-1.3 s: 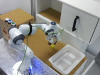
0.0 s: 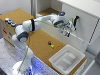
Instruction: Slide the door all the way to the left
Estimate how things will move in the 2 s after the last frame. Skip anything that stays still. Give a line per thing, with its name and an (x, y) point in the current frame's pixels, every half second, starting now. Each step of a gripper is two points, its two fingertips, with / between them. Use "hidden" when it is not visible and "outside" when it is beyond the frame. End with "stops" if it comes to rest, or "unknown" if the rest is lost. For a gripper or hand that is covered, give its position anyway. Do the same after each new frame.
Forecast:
robot gripper: (65, 32)/(66, 33) (67, 31)/(68, 31) (69, 30)/(70, 31) (71, 29)/(72, 30) (72, 28)/(73, 29)

